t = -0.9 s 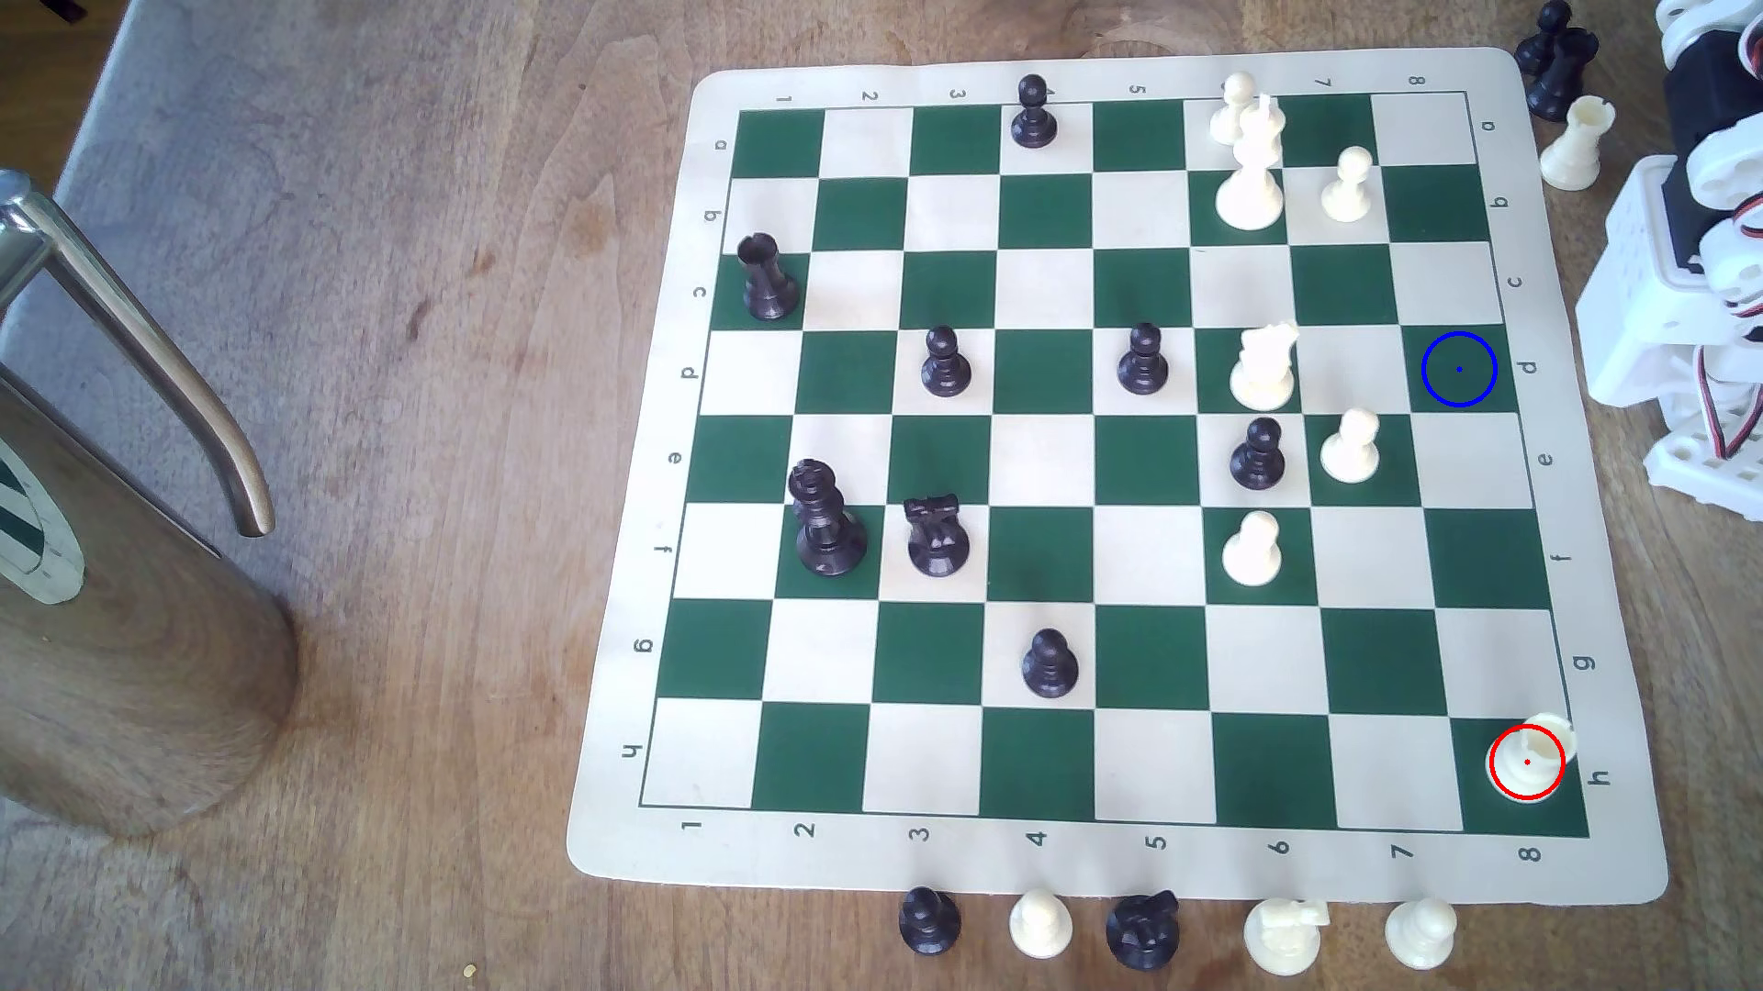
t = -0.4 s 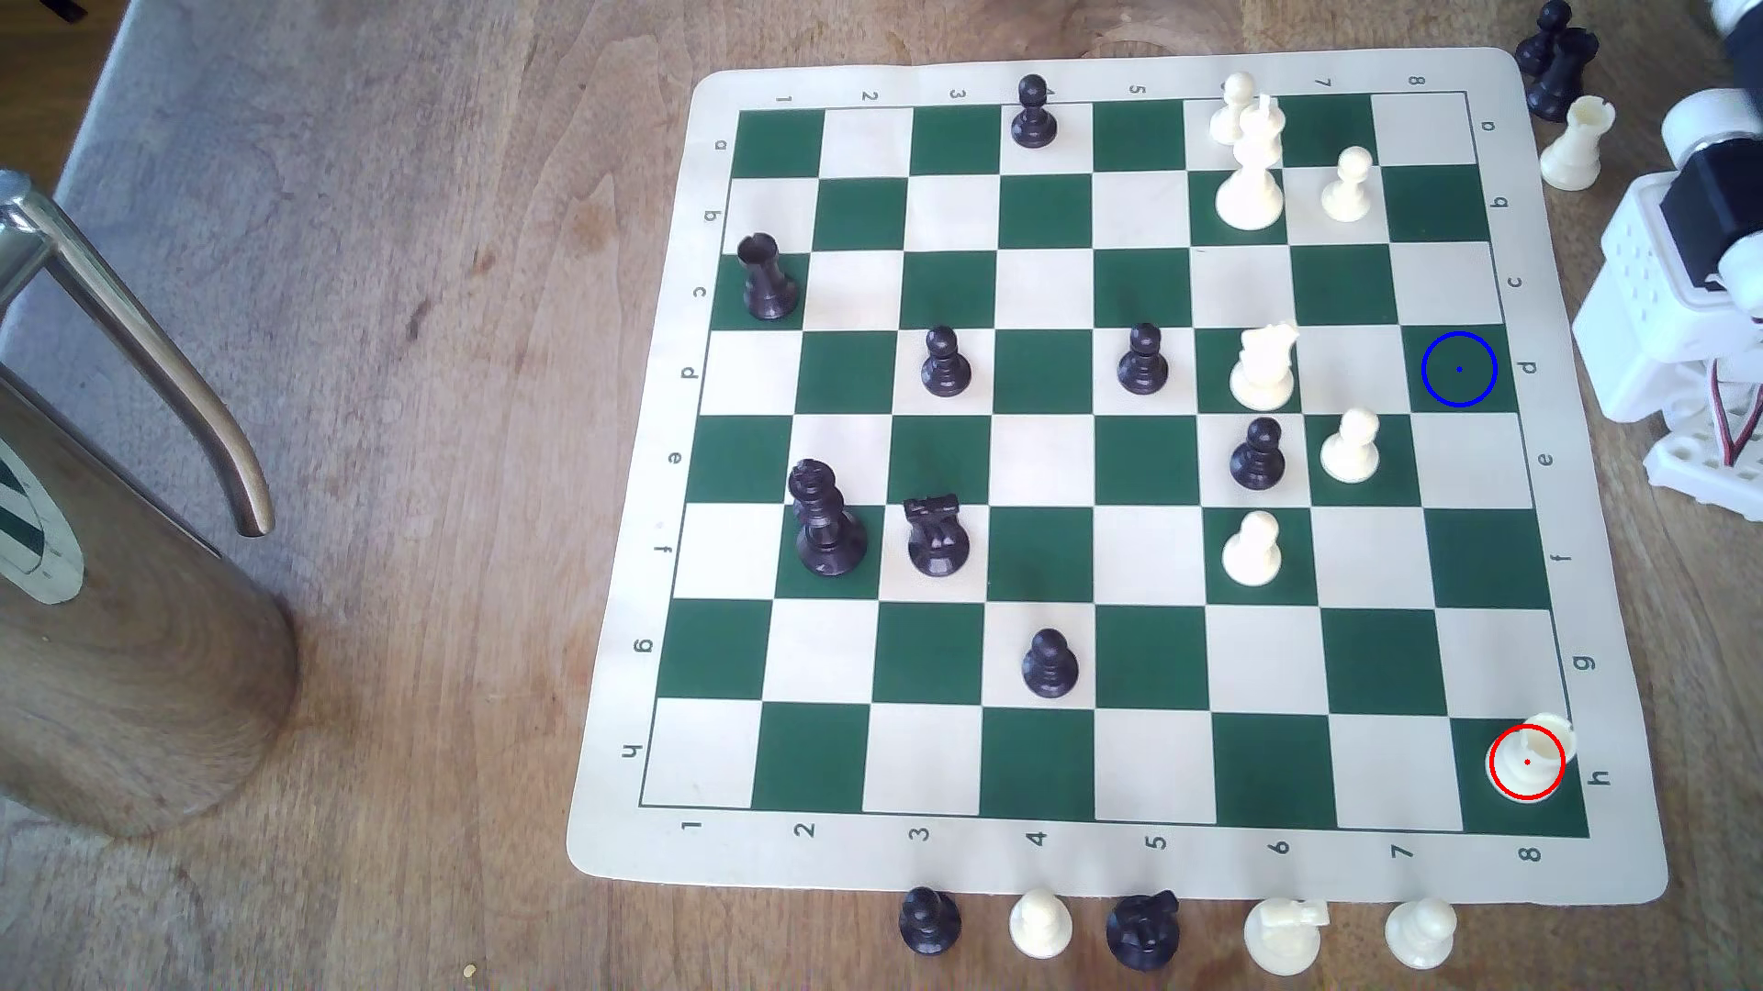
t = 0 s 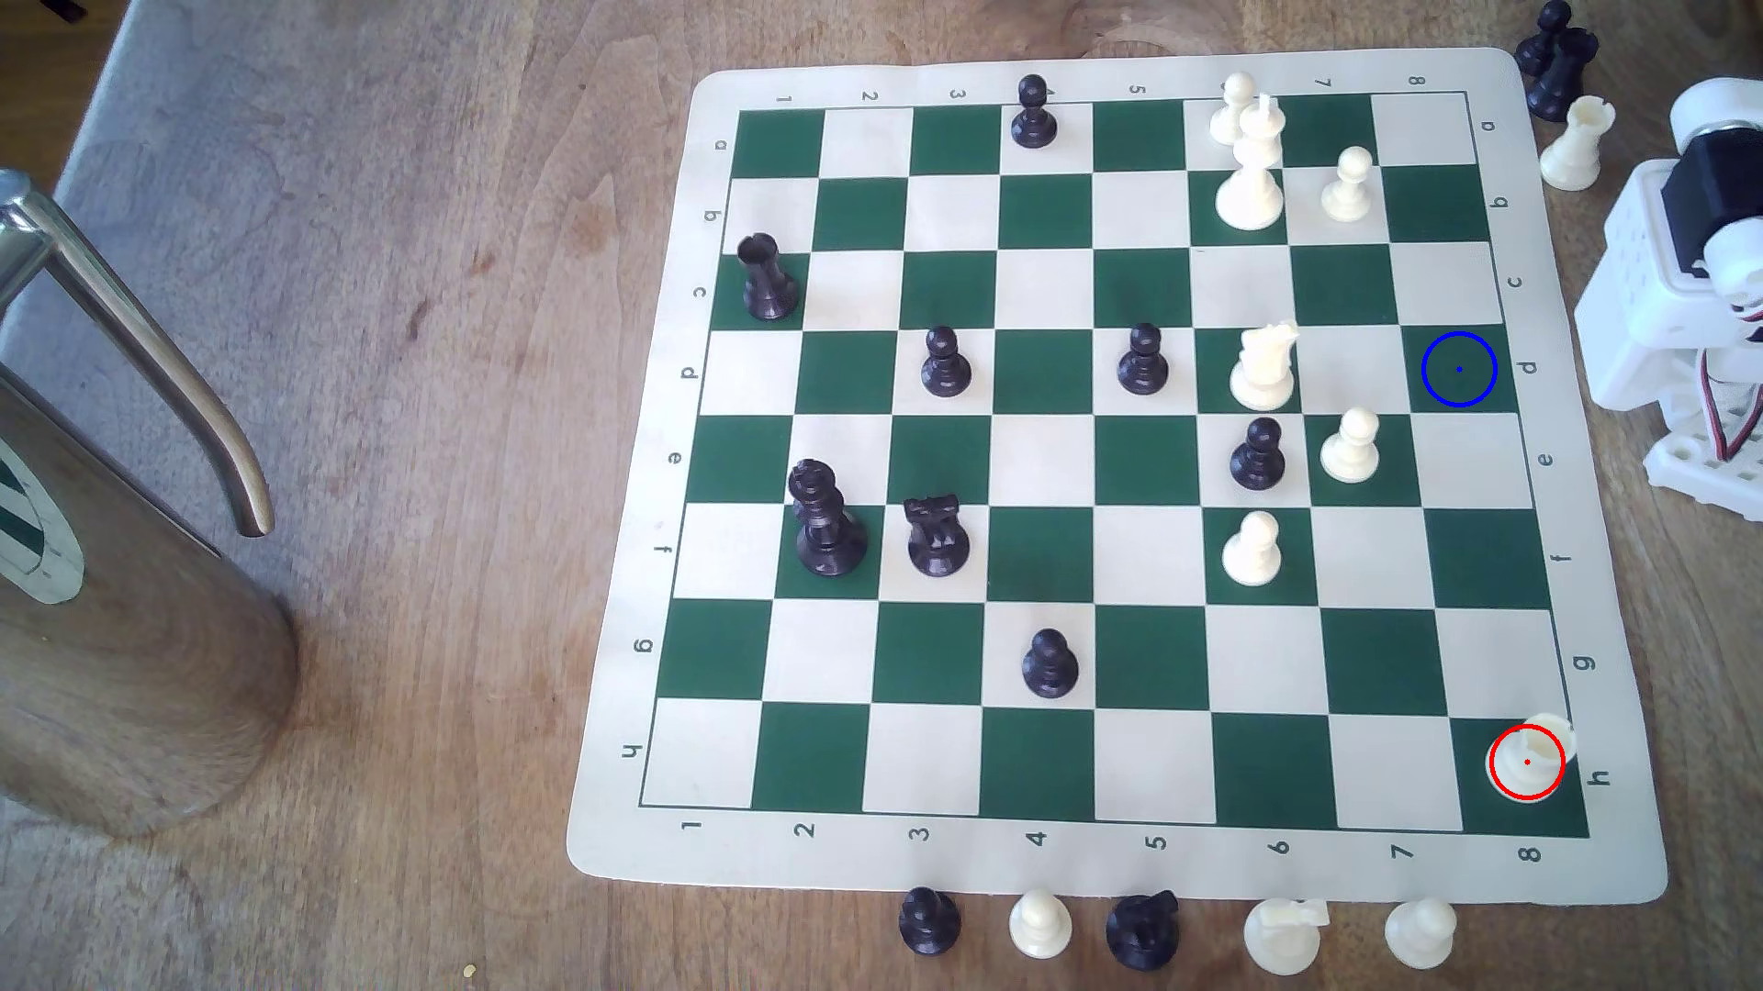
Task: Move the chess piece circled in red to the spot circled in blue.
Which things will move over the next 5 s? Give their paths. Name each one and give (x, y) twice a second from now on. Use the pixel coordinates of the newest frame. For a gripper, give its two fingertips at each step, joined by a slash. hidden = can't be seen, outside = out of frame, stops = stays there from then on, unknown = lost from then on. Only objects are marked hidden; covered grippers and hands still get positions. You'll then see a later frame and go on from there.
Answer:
gripper: outside (1423, 249)/(1423, 249) (1604, 540)/(1602, 538) (1613, 643)/(1567, 576) (1574, 734)/(1515, 654) (1553, 757)/(1493, 673) (1545, 770)/(1490, 692) (1542, 770)/(1503, 715) (1569, 756)/(1537, 714) (1562, 765)/(1528, 718) (1557, 764)/(1544, 746)

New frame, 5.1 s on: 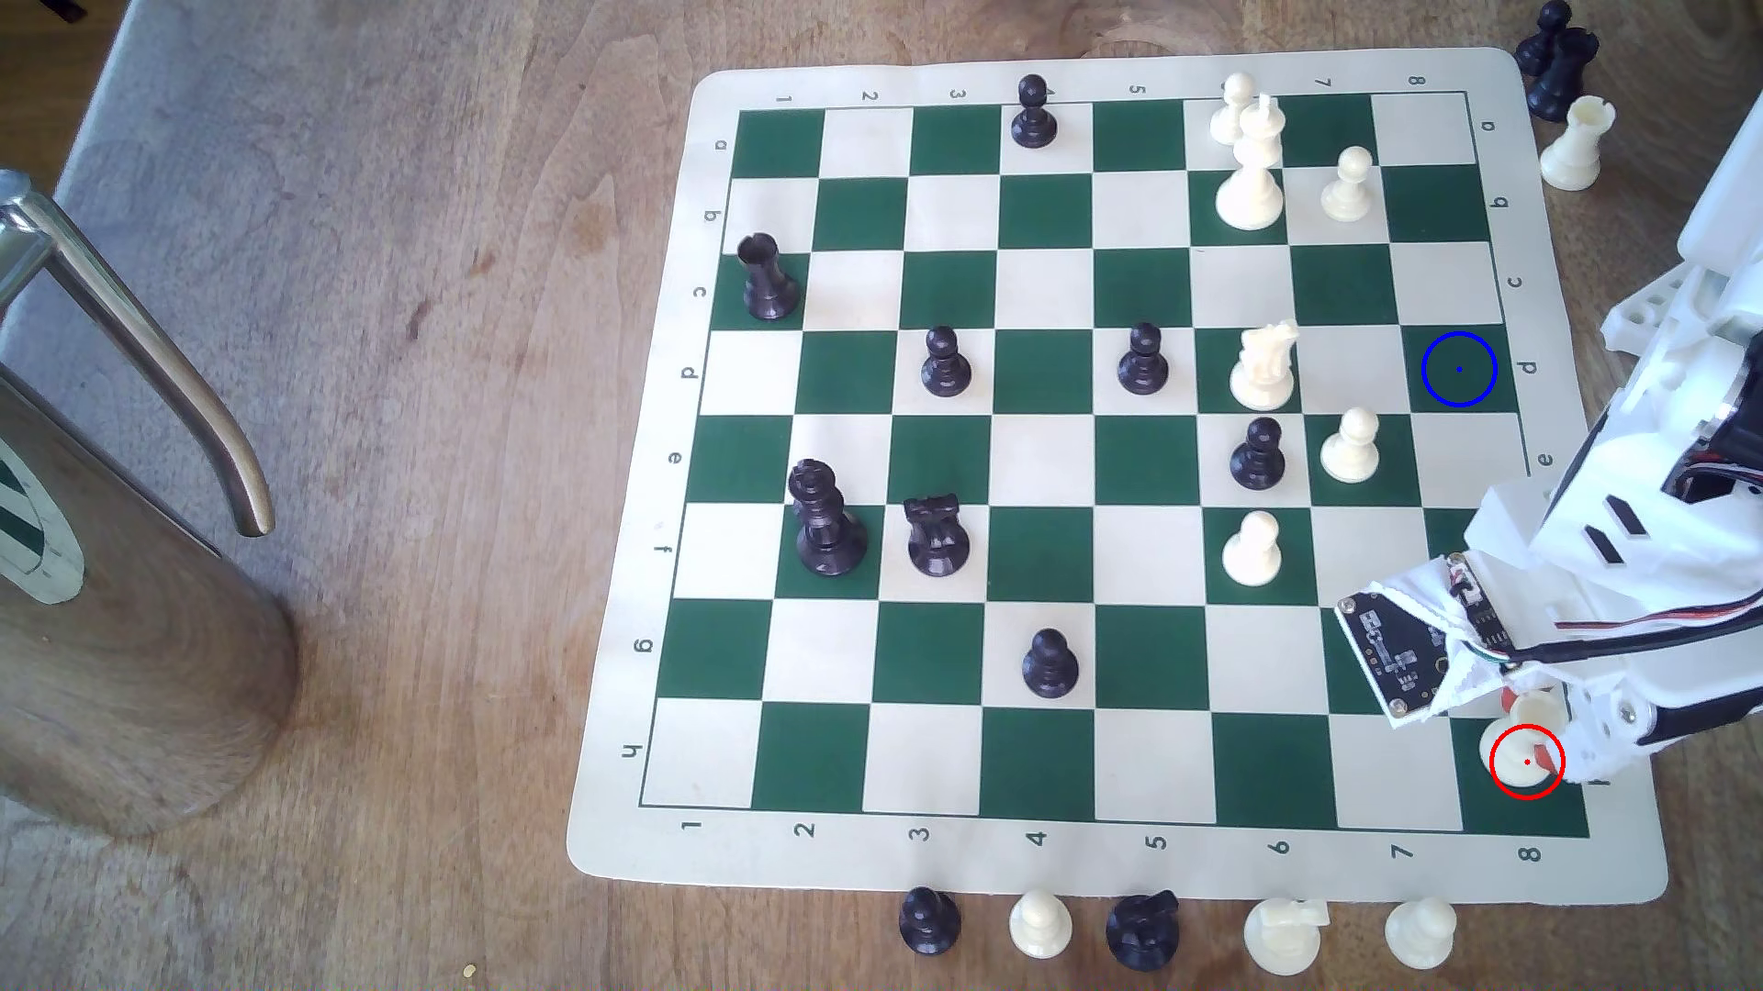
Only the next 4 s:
white rook: (1526, 738) (1477, 630) (1466, 443) (1439, 345) (1454, 358) stops
gripper: (1557, 762)/(1545, 744) (1499, 654)/(1489, 635) (1486, 465)/(1479, 447) (1453, 364)/(1453, 347) (1455, 379)/(1454, 363) (1457, 373)/(1457, 357) (1459, 366)/(1460, 350) (1447, 369)/(1451, 317) (1504, 365)/(1504, 296)

